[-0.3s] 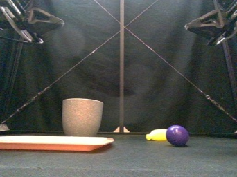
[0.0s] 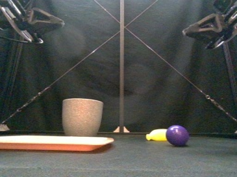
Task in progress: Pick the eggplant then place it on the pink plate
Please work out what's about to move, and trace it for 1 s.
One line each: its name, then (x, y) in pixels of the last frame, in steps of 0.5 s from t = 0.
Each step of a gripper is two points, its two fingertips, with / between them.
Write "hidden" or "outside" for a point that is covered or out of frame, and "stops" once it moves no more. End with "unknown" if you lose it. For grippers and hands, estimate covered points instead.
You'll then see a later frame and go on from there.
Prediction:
right gripper: (183, 32)/(184, 34) (183, 76)/(181, 75) (193, 116)/(177, 120)

